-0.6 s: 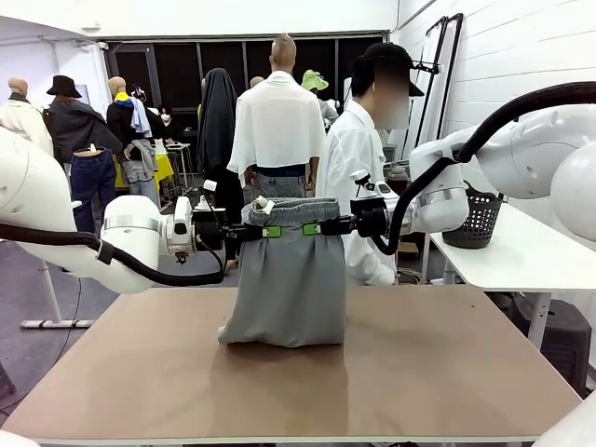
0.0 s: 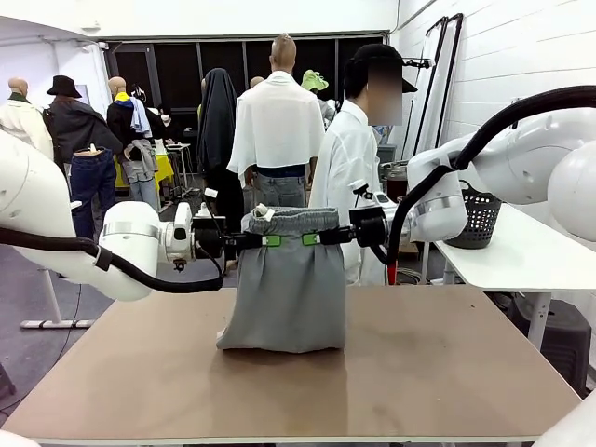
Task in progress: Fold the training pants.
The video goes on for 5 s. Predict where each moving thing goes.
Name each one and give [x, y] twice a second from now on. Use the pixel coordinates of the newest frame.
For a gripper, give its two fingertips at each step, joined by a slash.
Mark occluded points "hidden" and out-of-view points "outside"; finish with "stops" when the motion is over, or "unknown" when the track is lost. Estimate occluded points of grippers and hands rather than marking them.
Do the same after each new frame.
gray training pants: [289, 283] [286, 300] [284, 317] [284, 321] [284, 322] [283, 328] [282, 336] stops
robot's left gripper: [280, 240]/[280, 240] [275, 269]/[275, 270] [271, 289]/[271, 290] [274, 284]/[274, 285] [277, 284]/[276, 286] [273, 294]/[273, 296] [275, 305]/[274, 307] [276, 312]/[275, 314] stops
robot's right gripper: [302, 240]/[303, 240] [299, 269]/[300, 269] [297, 287]/[297, 286] [299, 286]/[299, 285] [298, 286]/[298, 285] [295, 299]/[295, 298] [296, 309]/[296, 308] [298, 314]/[297, 313] stops

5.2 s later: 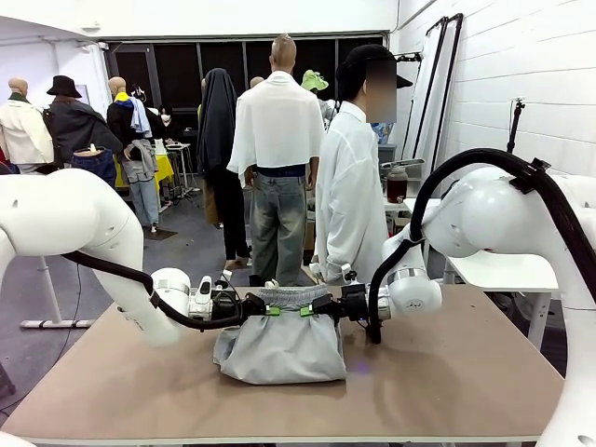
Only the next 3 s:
robot's left gripper: [280, 313]/[279, 315] [278, 314]/[277, 316] [266, 308]/[261, 319] [260, 298]/[252, 316] [238, 281]/[229, 299] [227, 266]/[216, 283] [227, 267]/[217, 284]
robot's right gripper: [301, 315]/[300, 313] [299, 316]/[299, 314] [317, 315]/[313, 307] [328, 312]/[319, 297] [347, 301]/[334, 286] [358, 285]/[342, 272] [358, 285]/[343, 272]

